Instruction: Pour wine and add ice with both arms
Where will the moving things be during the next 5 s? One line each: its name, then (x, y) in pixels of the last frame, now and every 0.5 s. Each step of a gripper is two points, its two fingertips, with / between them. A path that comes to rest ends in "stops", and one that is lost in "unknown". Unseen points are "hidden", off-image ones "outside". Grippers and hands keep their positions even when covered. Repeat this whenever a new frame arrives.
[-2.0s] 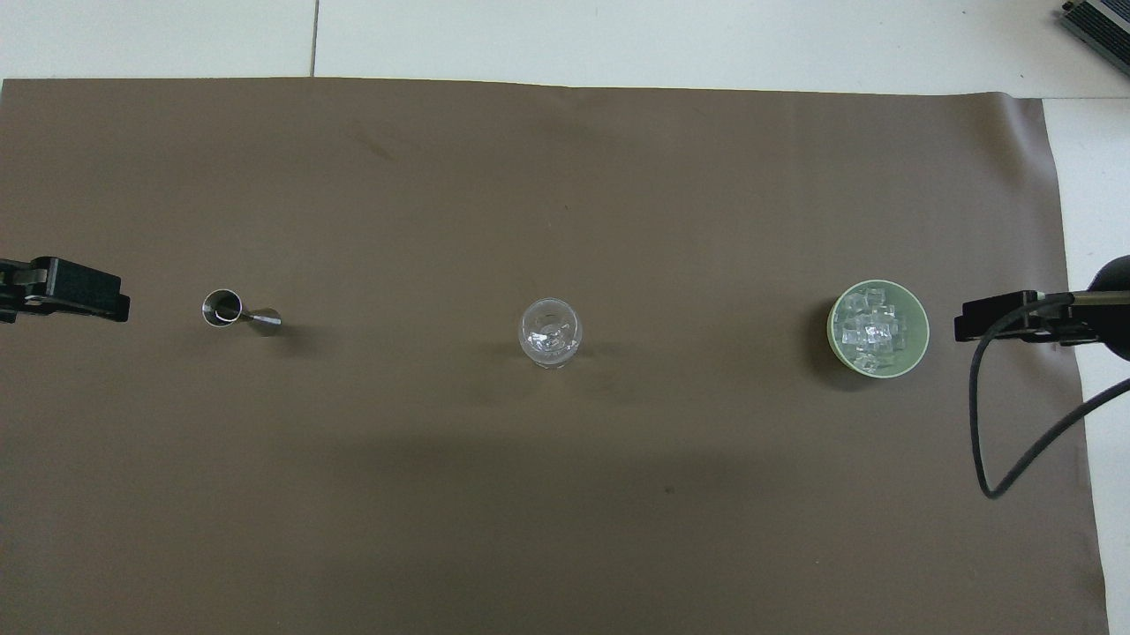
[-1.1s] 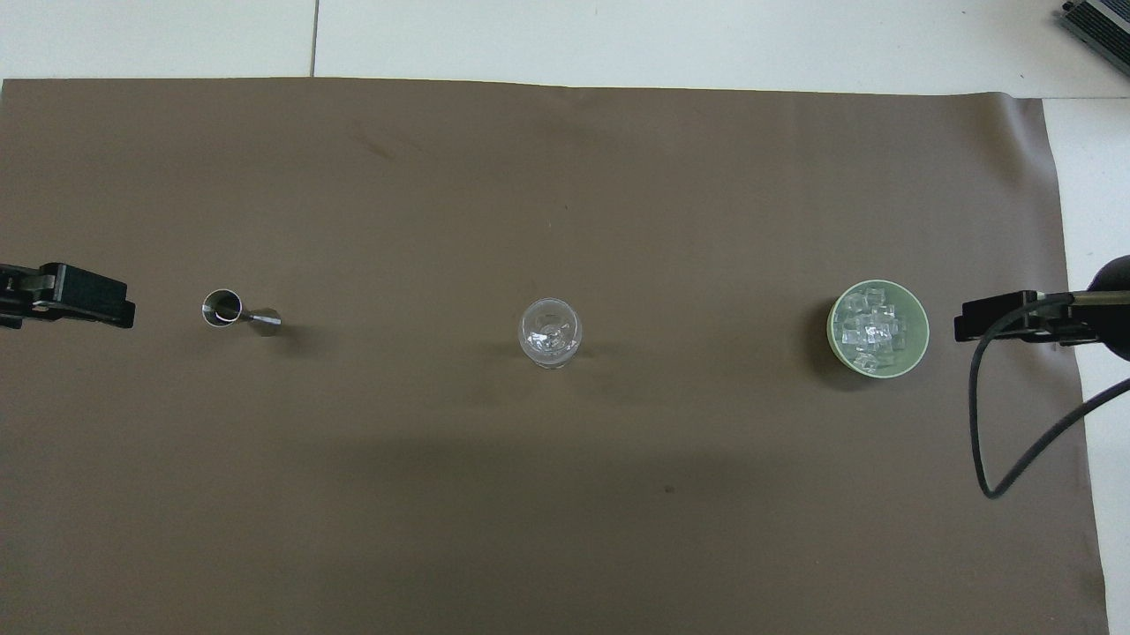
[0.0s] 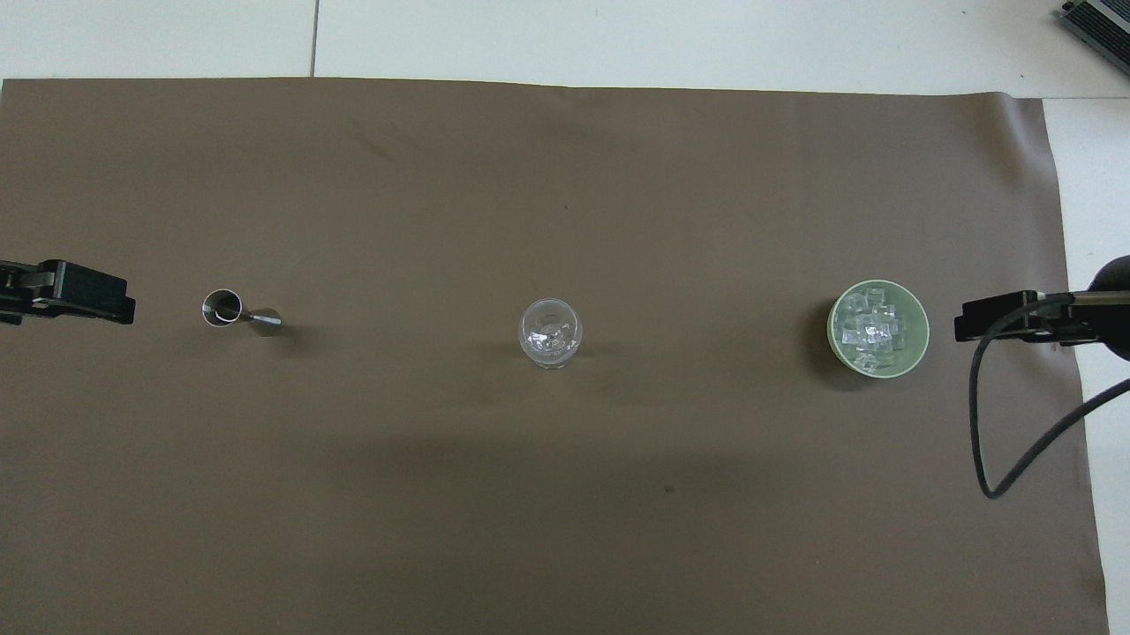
robot's left gripper: (123, 310)/(18, 312) (124, 308)/(19, 309) (129, 301)/(26, 302) (129, 294)/(25, 296) (129, 294)/(26, 296) (130, 292)/(27, 294) (134, 283)/(32, 285) (143, 246)/(46, 250) (137, 223)/(56, 246) (142, 206)/(74, 256) (147, 209)/(93, 274)

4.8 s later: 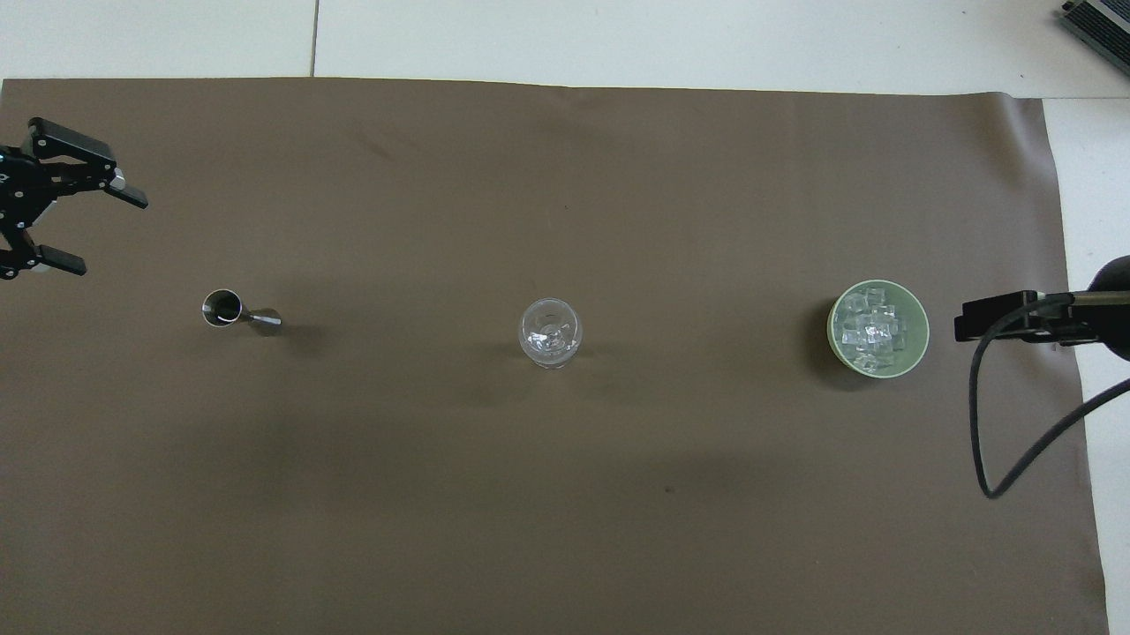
robot's left gripper: (140, 203)/(83, 265) (135, 215)/(95, 289) (121, 223)/(97, 302) (125, 232)/(112, 309) (147, 246)/(141, 318) (166, 265)/(164, 333) (185, 282)/(190, 346) (207, 295)/(220, 356) (213, 296)/(233, 355) (230, 300)/(257, 355) (233, 291)/(267, 343)

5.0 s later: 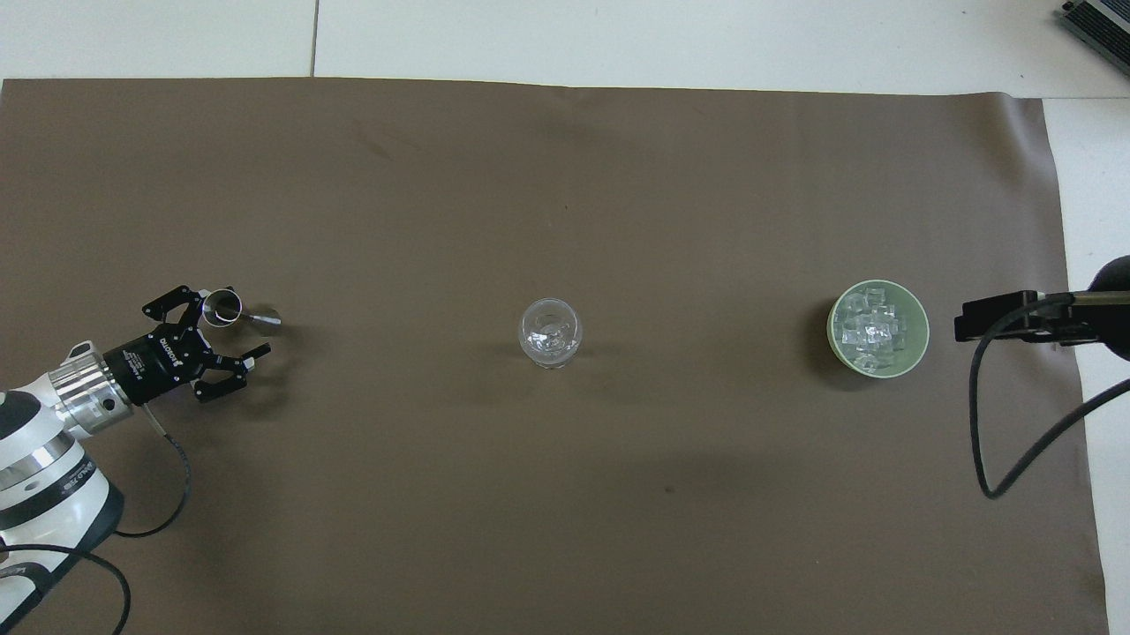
steel jigger: (238, 314) (238, 314) (238, 314) (238, 313) (234, 310) (231, 298) (244, 274) (294, 260) (345, 262) (400, 271) (442, 279)
robot's left gripper: (233, 292)/(267, 343) (237, 290)/(271, 340) (247, 298)/(268, 328) (251, 303)/(260, 315) (249, 302)/(258, 314) (234, 289)/(243, 300) (255, 265)/(265, 277) (300, 249)/(312, 262) (347, 251)/(360, 265) (404, 262)/(416, 276) (437, 266)/(450, 281)

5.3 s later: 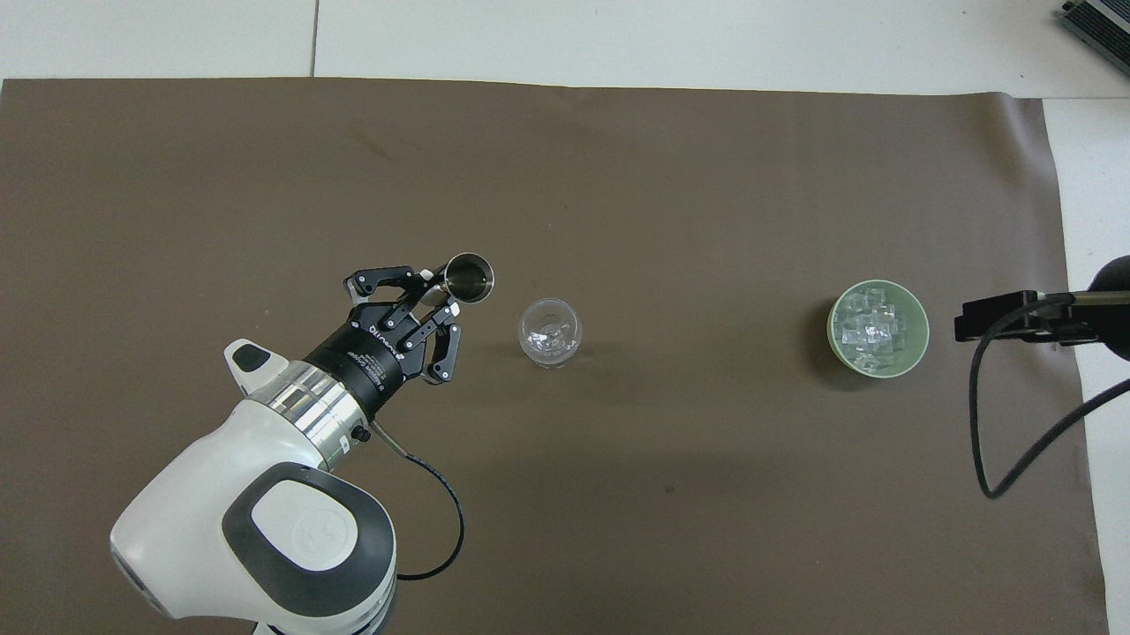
steel jigger: (457, 282) (468, 272) (482, 274) (493, 282) (498, 288) (497, 291) (496, 293) (495, 292) (501, 288) stops
robot's left gripper: (447, 264)/(459, 280) (452, 249)/(463, 265) (467, 247)/(476, 264) (484, 259)/(490, 275) (485, 264)/(490, 279) (486, 266)/(489, 281) (486, 268)/(488, 283) (486, 268)/(487, 283) (497, 260)/(497, 274) stops

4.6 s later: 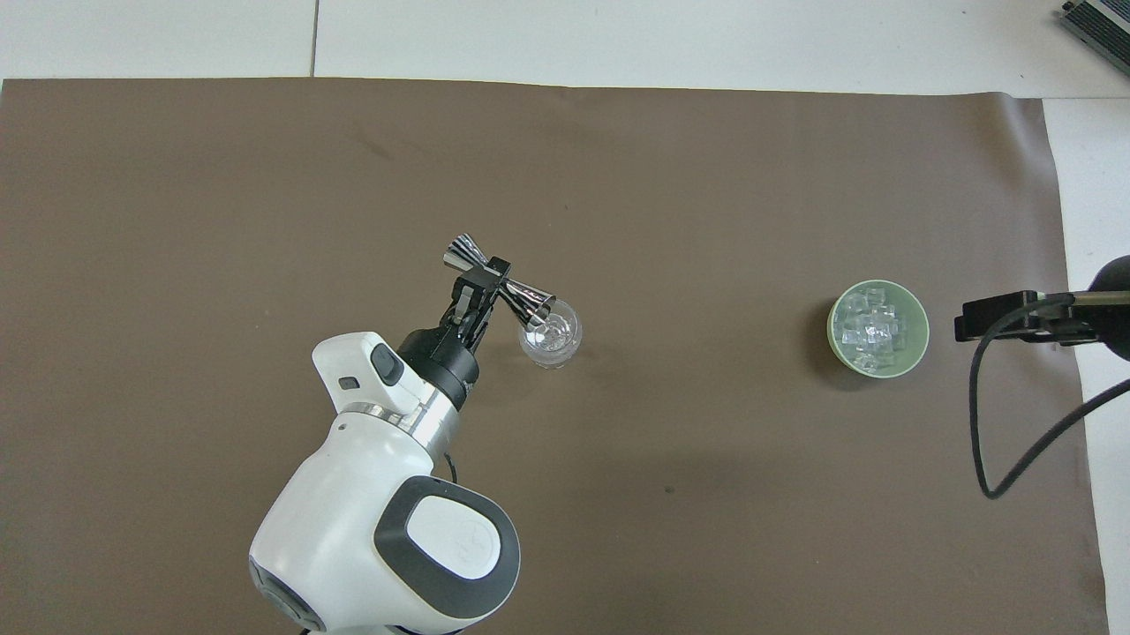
steel jigger: (505, 286) (507, 281) (509, 277) (515, 277) (517, 279) (516, 279) (511, 280) (512, 279) (509, 265) (472, 236) (420, 204)
robot's left gripper: (500, 259)/(497, 272) (503, 257)/(498, 268) (509, 250)/(502, 261) (516, 252)/(508, 262) (519, 254)/(510, 264) (518, 254)/(509, 263) (511, 256)/(503, 267) (510, 254)/(505, 266) (505, 240)/(503, 254) (466, 209)/(468, 225) (410, 177)/(415, 194)

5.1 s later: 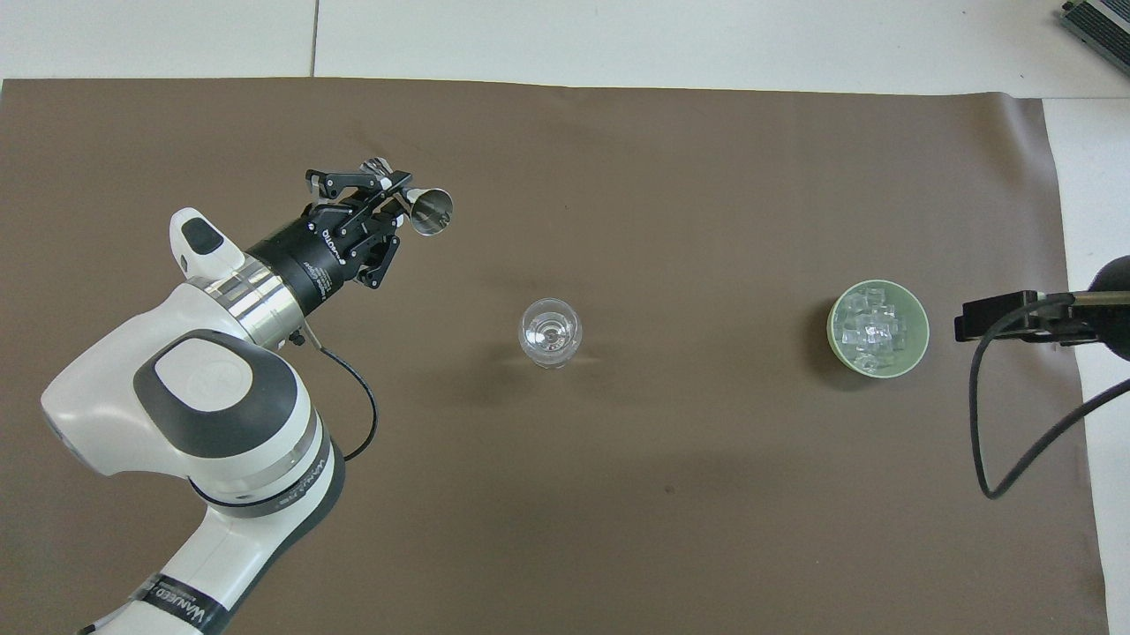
steel jigger: (413, 199) (356, 171) (297, 172) (242, 186) (205, 204) (186, 215) (173, 227) (184, 243) (203, 262) (218, 273) (227, 282)
robot's left gripper: (403, 173)/(409, 190) (347, 147)/(357, 165) (298, 150)/(307, 170) (247, 166)/(256, 187) (221, 189)/(230, 208) (189, 207)/(198, 224) (189, 220)/(198, 234) (199, 236)/(209, 249) (218, 256)/(227, 268) (229, 264)/(239, 276) (239, 275)/(248, 286)

